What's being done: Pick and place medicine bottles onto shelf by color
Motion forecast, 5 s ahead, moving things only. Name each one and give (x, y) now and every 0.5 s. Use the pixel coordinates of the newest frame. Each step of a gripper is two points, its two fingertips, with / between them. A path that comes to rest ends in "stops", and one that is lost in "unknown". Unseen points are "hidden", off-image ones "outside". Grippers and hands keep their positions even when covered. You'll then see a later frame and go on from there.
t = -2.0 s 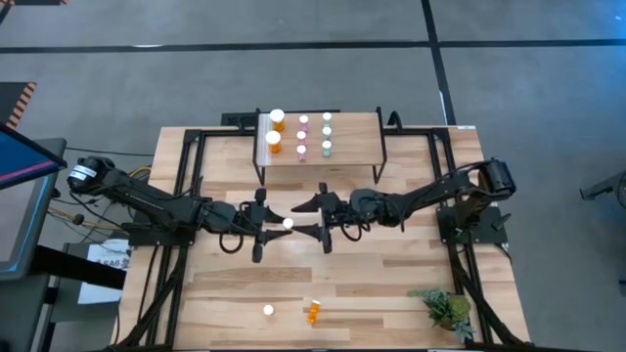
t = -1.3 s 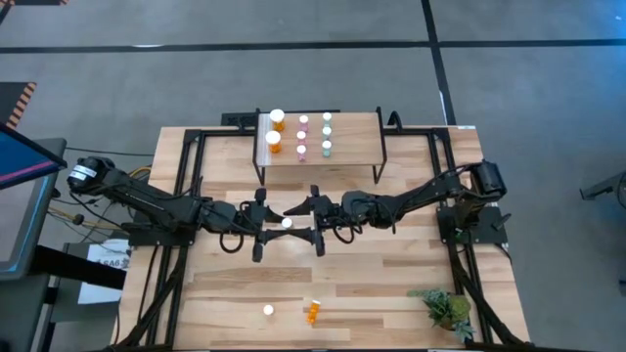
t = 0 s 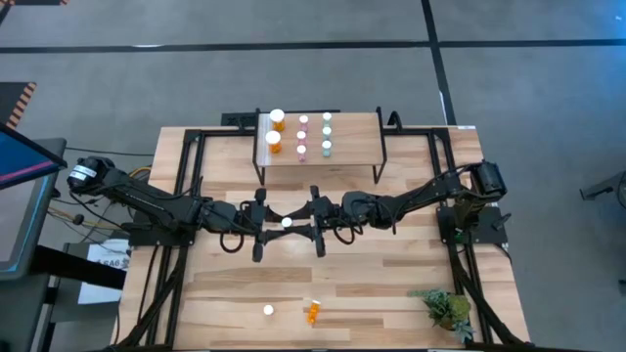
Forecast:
small orange pill bottle: (288, 224) (289, 219) (311, 181) (333, 144) (348, 120) stops
robot's left gripper: (292, 223)/(292, 231) (285, 212)/(286, 229) (278, 209)/(280, 227) (278, 209)/(280, 226) (278, 209)/(280, 226) (278, 209)/(280, 226) (279, 209)/(280, 226) (282, 212)/(284, 229) (282, 212)/(284, 229) (283, 212)/(284, 230) (284, 219)/(284, 237)
robot's right gripper: (284, 227)/(284, 217) (285, 224)/(285, 214) (301, 195)/(303, 185) (332, 139)/(337, 132) (343, 118)/(349, 114) (347, 116)/(354, 112) (347, 118)/(354, 114) (346, 119)/(355, 114) (350, 123)/(360, 116) (356, 147)/(365, 137) (341, 257)/(337, 241)

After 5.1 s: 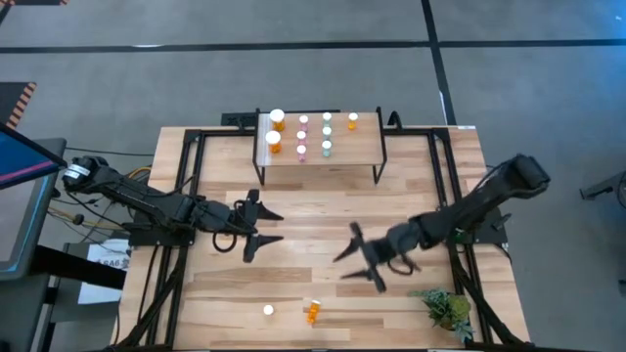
robot's left gripper: (284, 220)/(283, 237) (284, 222)/(283, 239) (283, 222)/(283, 239) (283, 222)/(282, 239) (283, 222)/(282, 240) (283, 222)/(282, 240) (283, 224)/(282, 241) (281, 231)/(279, 248) (272, 232)/(270, 250) stops
robot's right gripper: (339, 276)/(333, 258) (317, 302)/(310, 287) (321, 307)/(313, 293) (320, 307)/(312, 293) (317, 313)/(309, 300) (308, 301)/(304, 286) (302, 303)/(302, 286) (299, 313)/(301, 297) (300, 322)/(303, 305) (306, 321)/(310, 305) (315, 315)/(320, 300)

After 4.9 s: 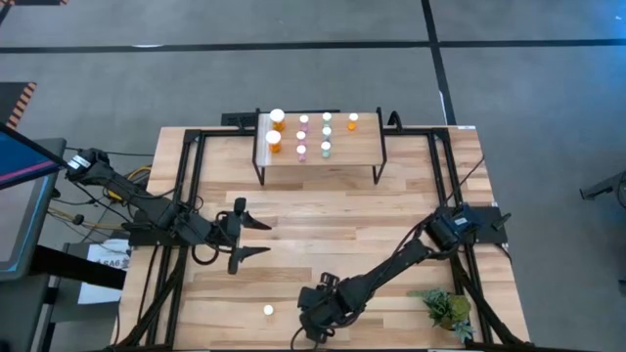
small orange pill bottle: hidden hidden hidden hidden (291, 289) (289, 289) (297, 274) (306, 257) (305, 247) stops
robot's left gripper: (272, 230)/(270, 248) (271, 230)/(270, 249) (271, 229)/(270, 248) (270, 234)/(268, 253) (270, 234)/(268, 252) (269, 234)/(267, 253) (269, 234)/(267, 253) (275, 235)/(273, 254) (288, 233)/(288, 252) (297, 235)/(295, 257) (308, 235)/(306, 256)
robot's right gripper: (310, 319)/(315, 303) (323, 309)/(326, 293) (323, 305)/(324, 297) (305, 298)/(306, 290) (300, 290)/(302, 282) (295, 293)/(297, 285) (303, 276)/(305, 268) (307, 263)/(308, 255) (304, 255)/(305, 246) stops

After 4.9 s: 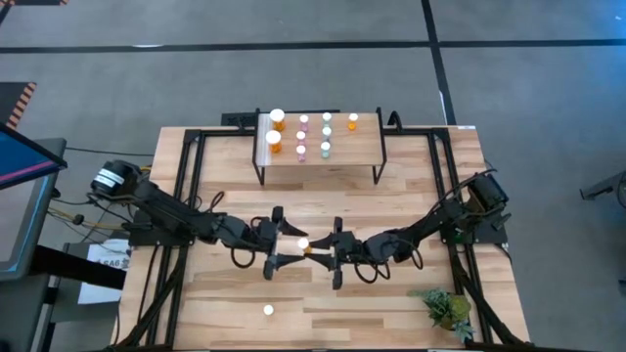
small orange pill bottle: (305, 245) (305, 245) (305, 245) (305, 244) (304, 244) (296, 242) stops
robot's left gripper: (307, 236)/(305, 257) (310, 238)/(307, 255) (309, 241)/(308, 253) (309, 242)/(308, 251) (309, 244)/(308, 252) (299, 241)/(299, 249) stops
robot's right gripper: (304, 254)/(305, 245) (304, 254)/(305, 245) (304, 254)/(305, 245) (303, 252)/(304, 244) (303, 259)/(305, 244) (302, 255)/(304, 239) (291, 243)/(293, 225) (289, 245)/(291, 226) (289, 244)/(291, 227) stops

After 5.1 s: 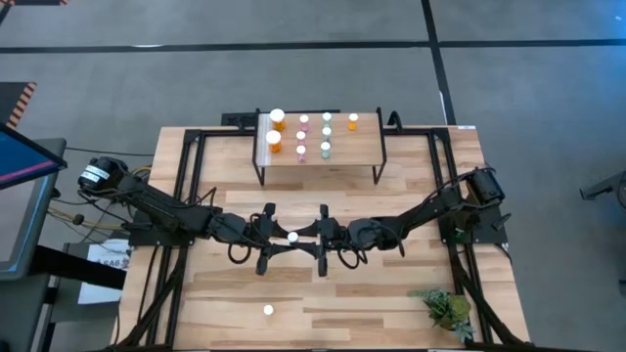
small orange pill bottle: (293, 239) (293, 238) (307, 220) (334, 179) (349, 148) (349, 140) (350, 136) stops
robot's left gripper: (297, 240)/(296, 248) (297, 237)/(296, 250) (284, 223)/(283, 239) (279, 221)/(280, 238) (280, 216)/(281, 233) (271, 211)/(272, 227) stops
robot's right gripper: (290, 242)/(291, 232) (290, 241)/(291, 232) (303, 230)/(305, 221) (328, 182)/(333, 174) (344, 148)/(350, 142) (344, 139)/(350, 135) (345, 135)/(351, 131) (347, 134)/(354, 130) stops

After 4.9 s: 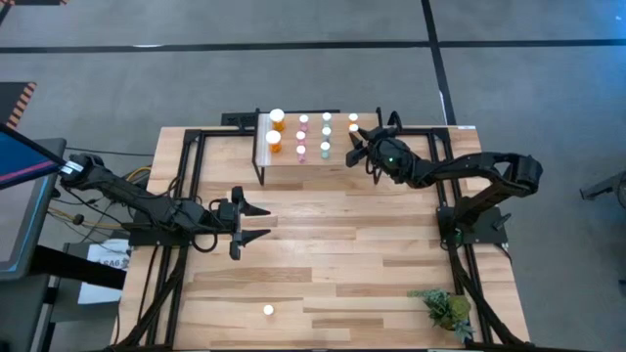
robot's left gripper: (271, 214)/(271, 230) (271, 215)/(271, 231) (271, 215)/(271, 231) (271, 215)/(271, 231) (271, 215)/(271, 231) (271, 222)/(270, 238) (270, 237)/(265, 254) (262, 281)/(254, 298) (257, 301)/(250, 317) (263, 302)/(258, 318) (268, 292)/(263, 308)
robot's right gripper: (349, 134)/(357, 130) (348, 135)/(357, 131) (346, 139)/(357, 132) (354, 142)/(365, 136) (353, 143)/(364, 136) (346, 165)/(355, 155) (337, 230)/(339, 216) (330, 254)/(331, 239) stops

